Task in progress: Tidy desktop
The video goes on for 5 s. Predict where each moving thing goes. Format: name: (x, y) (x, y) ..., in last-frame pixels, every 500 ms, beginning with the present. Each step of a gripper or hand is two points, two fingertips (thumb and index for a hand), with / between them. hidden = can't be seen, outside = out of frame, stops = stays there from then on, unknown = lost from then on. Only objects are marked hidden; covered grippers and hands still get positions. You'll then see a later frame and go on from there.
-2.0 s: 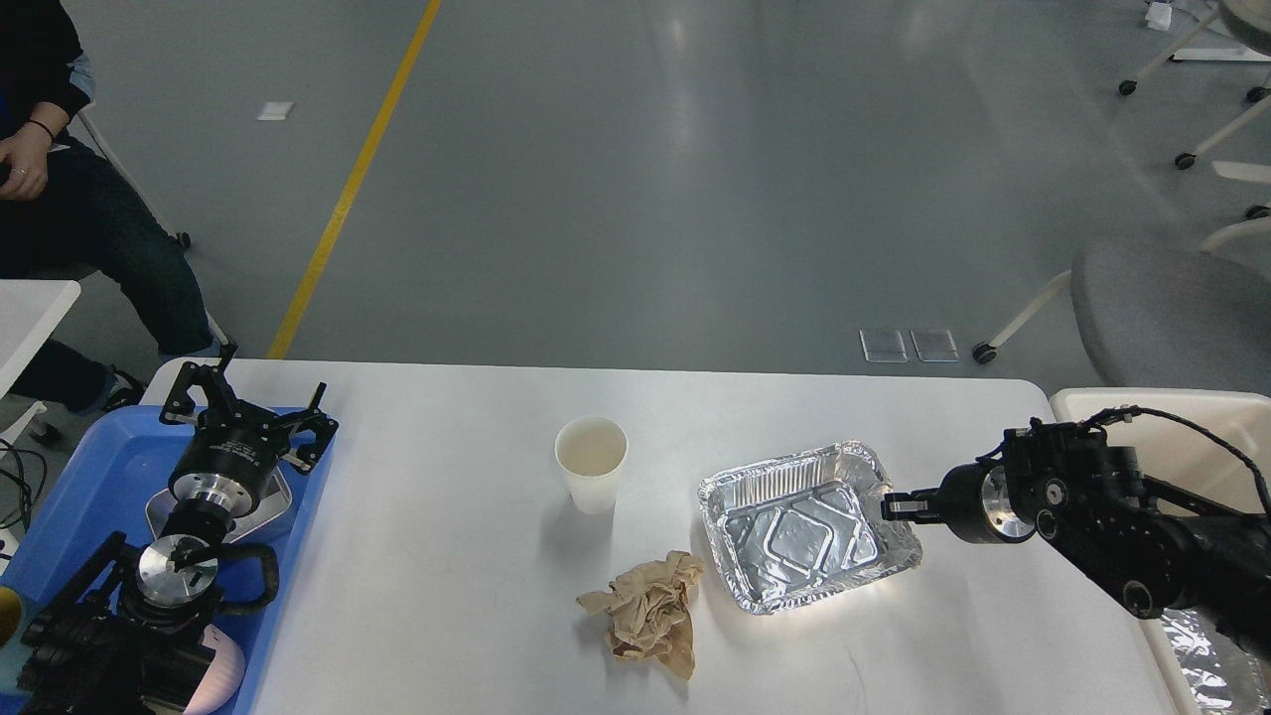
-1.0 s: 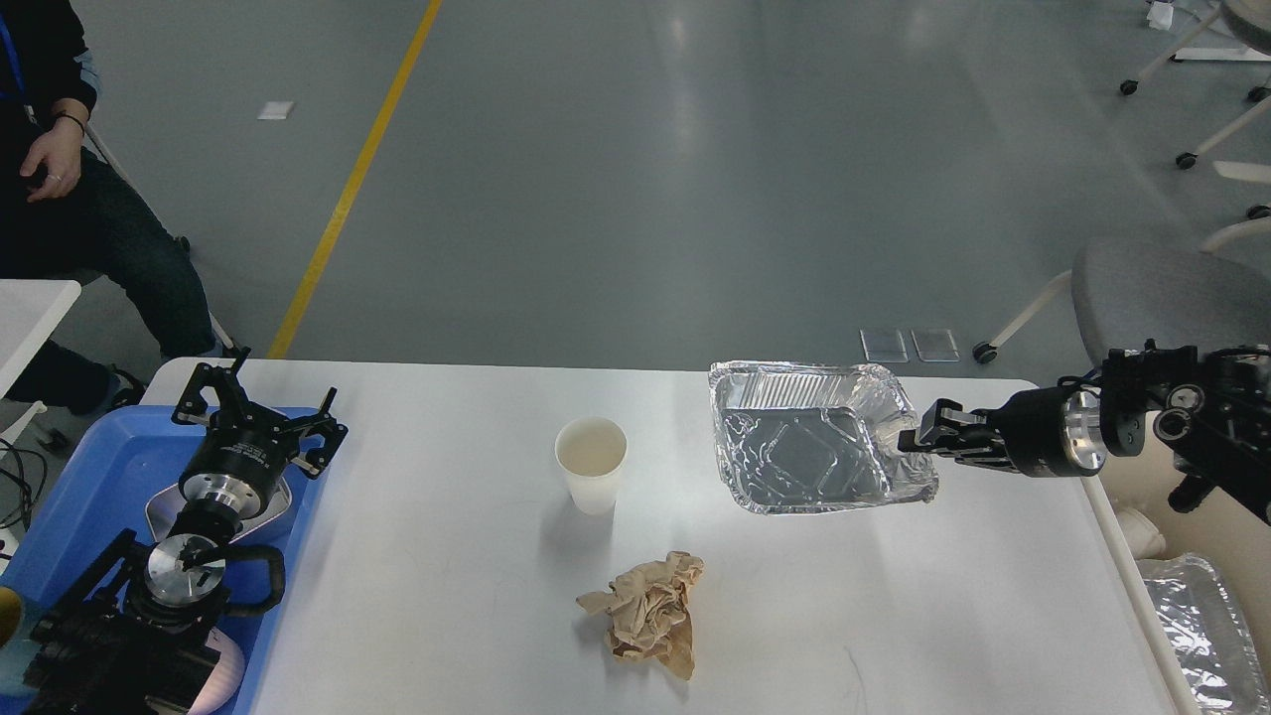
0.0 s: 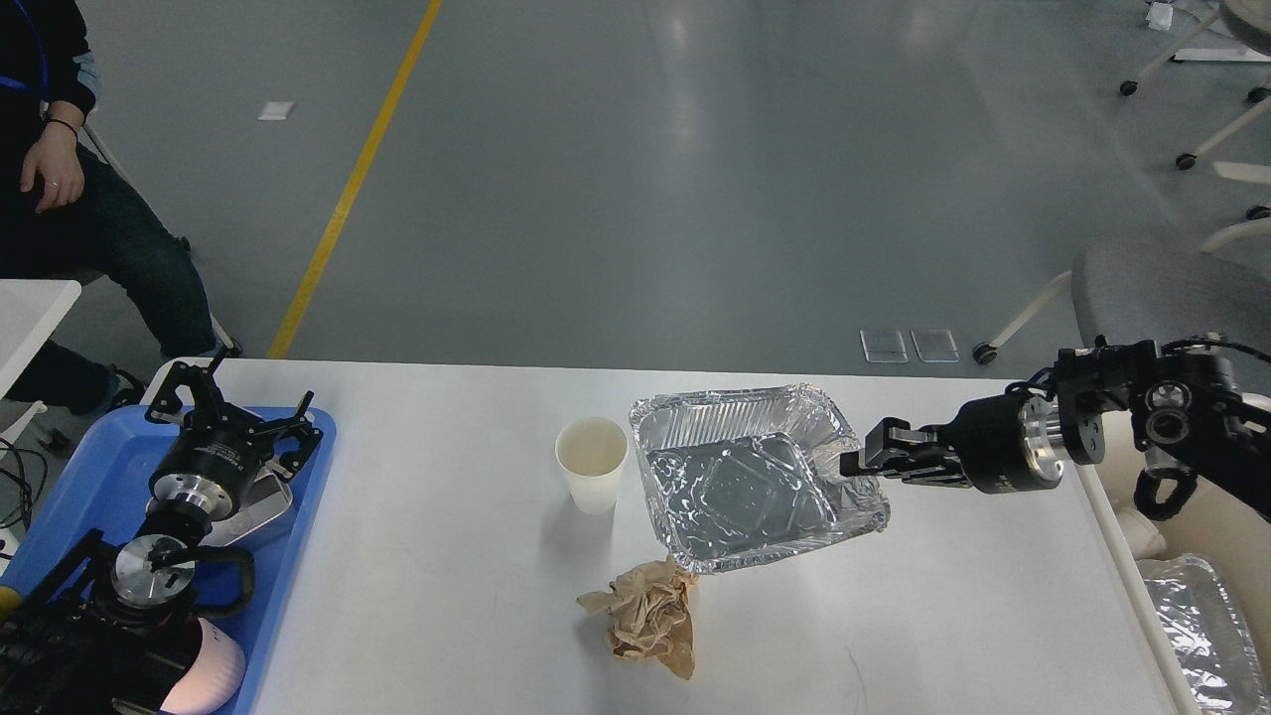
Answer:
aluminium foil tray: (755, 477) (733, 475) (734, 459) (745, 453) (753, 438) (761, 424) (765, 407) (766, 402) (778, 400) (784, 402) (792, 398)
human hand on the right: (22, 189)/(38, 210) (16, 189)/(30, 209) (14, 189)/(27, 210) (12, 189)/(23, 211) (11, 189)/(23, 212) (10, 189)/(22, 212) (15, 187)/(27, 209) (18, 185)/(29, 207) (17, 185)/(18, 204) (21, 165)/(13, 183) (6, 83)/(0, 107)
robot's left gripper: (233, 350)/(308, 390) (215, 340)/(293, 379) (200, 324)/(280, 364) (184, 309)/(237, 372) (252, 339)/(229, 402) (173, 387)/(106, 428) outside (70, 318)/outside (364, 329)/(290, 352) (526, 398)/(454, 411) (593, 426)/(522, 439)
robot's right gripper: (828, 463)/(828, 463) (812, 467)/(812, 467) (817, 455)/(817, 455) (825, 462)/(825, 462) (839, 446)/(839, 446) (844, 424)/(844, 424) (846, 408)/(846, 408) (846, 407)/(846, 407) (860, 406)/(860, 406) (868, 407)/(868, 407) (871, 411)/(871, 411)

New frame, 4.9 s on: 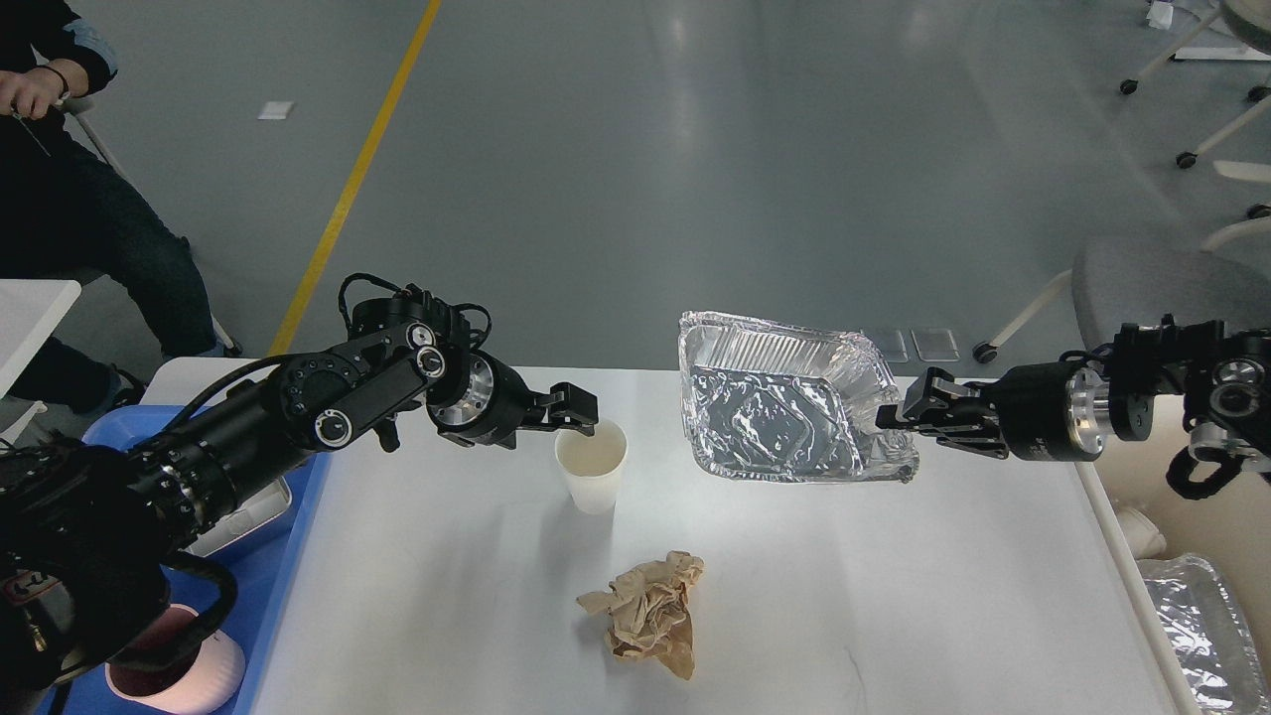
aluminium foil tray: (792, 397) (792, 399) (802, 397) (804, 399) (788, 419) (769, 451) stops
white paper cup: (592, 465) (592, 465) (588, 467) (559, 444) (485, 387) (540, 191) (713, 293) (739, 378) (775, 395) (778, 411) (819, 401)
robot's left gripper: (586, 423)/(515, 436) (568, 455)/(536, 460) (560, 456)/(560, 456) (523, 431)/(523, 431) (460, 337)/(460, 337) (537, 183)/(537, 183) (696, 284)/(696, 284) (711, 358)/(711, 358) (747, 385)/(747, 385) (778, 391)/(706, 385) (769, 326)/(689, 336)
robot's right gripper: (872, 411)/(872, 411) (872, 410)/(872, 410) (881, 411)/(881, 411) (883, 415)/(883, 415) (863, 439)/(863, 439) (844, 463)/(844, 463) (846, 452)/(846, 452) stops

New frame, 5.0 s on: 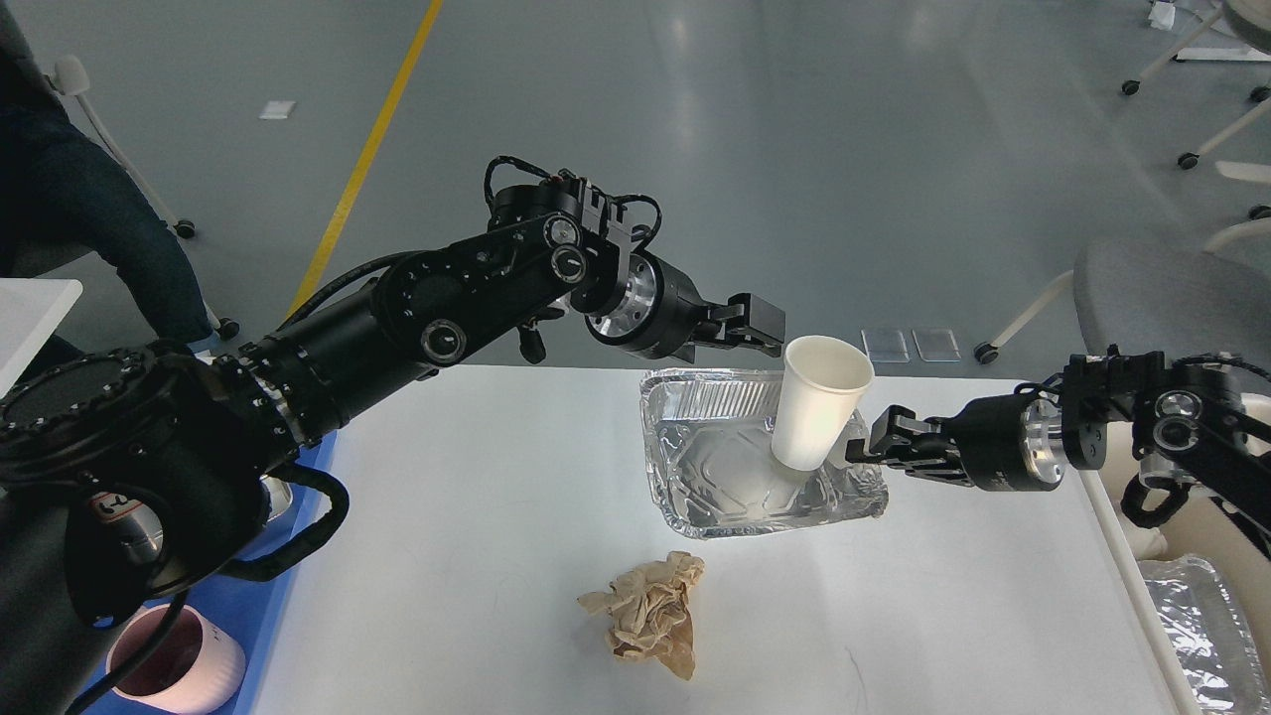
aluminium foil tray: (761, 451) (769, 451) (774, 443) (787, 437) (788, 427) (796, 429) stops
white paper cup: (818, 401) (828, 407) (840, 415) (852, 411) (854, 403) (862, 403) (862, 406) (864, 412) stops
crumpled brown paper: (647, 612) (647, 612) (647, 612) (647, 612) (647, 612) (647, 612) (647, 612) (647, 612) (650, 614) (661, 624) (674, 632)
robot's left gripper: (770, 328)/(690, 338) (687, 250)/(616, 282) (392, 185)/(375, 242) (81, 243)/(64, 298) outside (34, 363)/outside (423, 427)/(359, 448) (610, 510)/(545, 521) (680, 541)/(613, 550) (707, 573)/(644, 577) (682, 600)/(682, 600)
robot's right gripper: (843, 446)/(843, 446) (848, 447)/(848, 447) (852, 443)/(852, 443) (866, 436)/(866, 436) (869, 428)/(869, 428) (876, 429)/(876, 429) (876, 431)/(876, 431) (876, 438)/(876, 438) (887, 439)/(887, 439) stops

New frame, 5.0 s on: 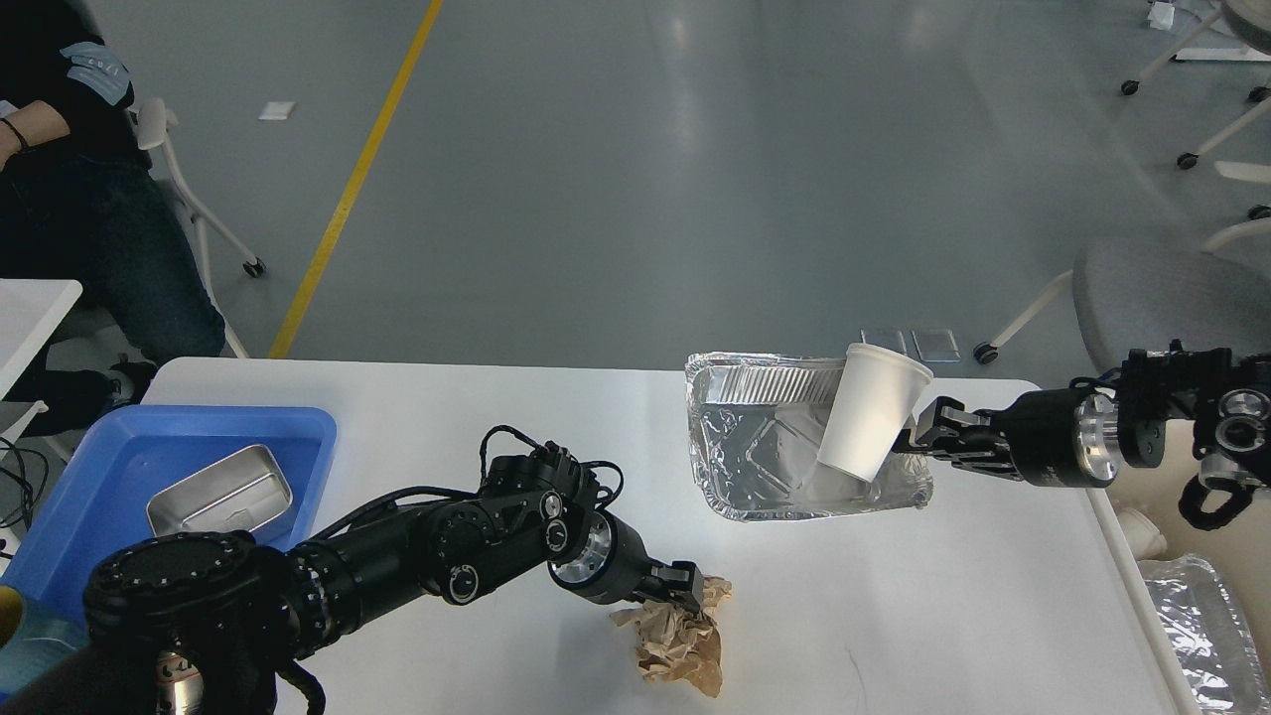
aluminium foil tray: (804, 435) (806, 437) (805, 439) (805, 439) (807, 438) (808, 437) (810, 425) (810, 422) (816, 429) (831, 431) (837, 417)
white paper cup: (874, 409) (874, 411) (872, 414) (871, 414) (873, 413) (876, 411) (877, 401) (878, 396) (885, 399) (900, 398) (908, 386)
crumpled brown paper: (677, 634) (634, 615) (492, 573) (480, 401) (581, 259) (683, 116) (748, 287) (758, 365) (777, 405) (802, 423) (812, 408)
robot's left gripper: (681, 599)/(681, 599) (657, 575)/(657, 575) (453, 506)/(453, 506) (350, 235)/(350, 235) outside (693, 84)/(693, 84) (765, 245)/(765, 245) (750, 327)/(747, 327) (811, 309)/(729, 312) (795, 169)/(719, 211) outside
robot's right gripper: (887, 435)/(887, 435) (887, 437)/(887, 437) (885, 440)/(885, 440) (886, 439)/(886, 439) (888, 436)/(888, 436) (890, 435)/(890, 435) (892, 426)/(892, 426) (893, 421)/(893, 421) (902, 421)/(902, 421) (918, 418)/(918, 418) (923, 402)/(923, 402)

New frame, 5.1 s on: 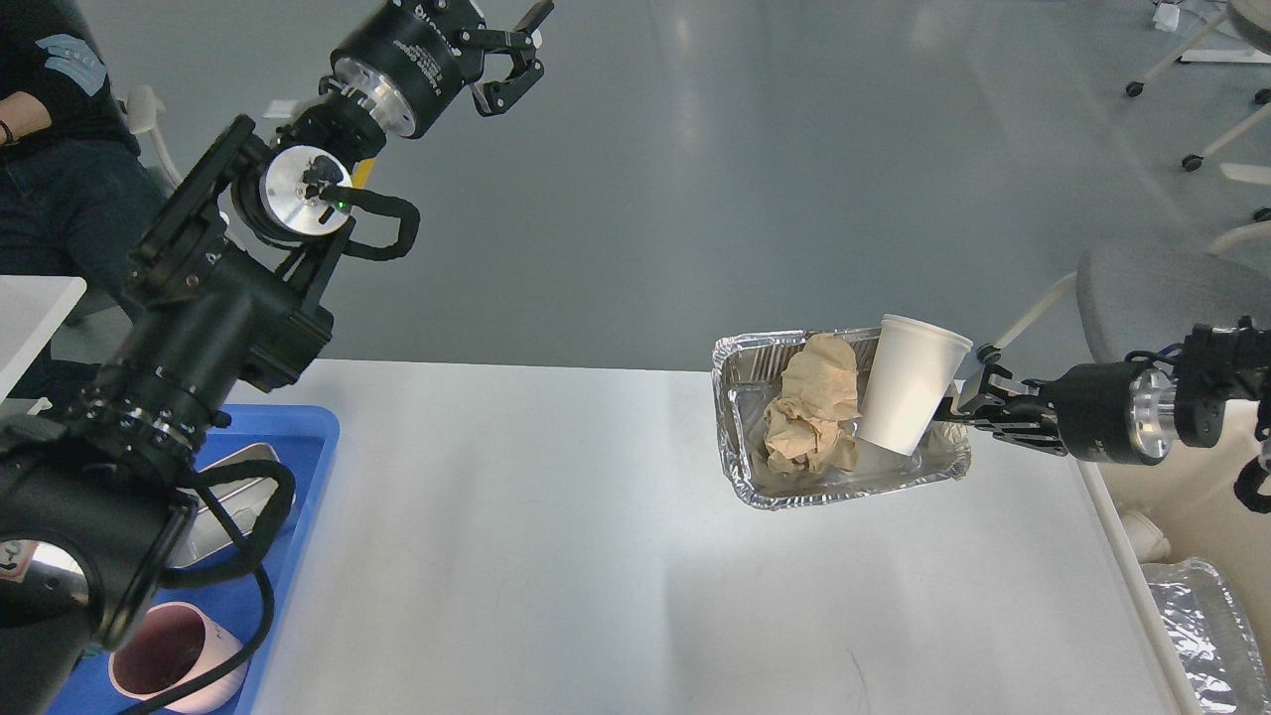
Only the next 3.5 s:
aluminium foil tray: (838, 415) (878, 380) (1042, 359) (1222, 401) (1264, 479) (1245, 552) (1193, 622) (1196, 626)
white paper cup: (910, 383) (947, 369) (1097, 384) (1262, 445) (1269, 526) (1269, 590) (1200, 654) (1204, 661)
crumpled brown paper: (814, 405) (852, 373) (1015, 355) (1206, 387) (1262, 469) (1227, 532) (1162, 602) (1164, 608)
human hand on the right: outside outside (0, 173)/(1, 210) (3, 177)/(9, 222) (22, 190)/(32, 229) (30, 181)/(42, 217) (70, 198)/(80, 229) (103, 222)/(111, 250)
robot's left gripper: outside/(547, 9) (396, 165)/(475, 209) (380, 237)/(455, 276) (366, 251)/(440, 290) (318, 247)/(394, 287) (316, 243)/(391, 284) (303, 224)/(379, 267) (263, 199)/(343, 245)
robot's right gripper: (927, 403)/(927, 403) (953, 378)/(953, 378) (1139, 410)/(1139, 410) outside outside outside outside (1057, 173)/(987, 239)

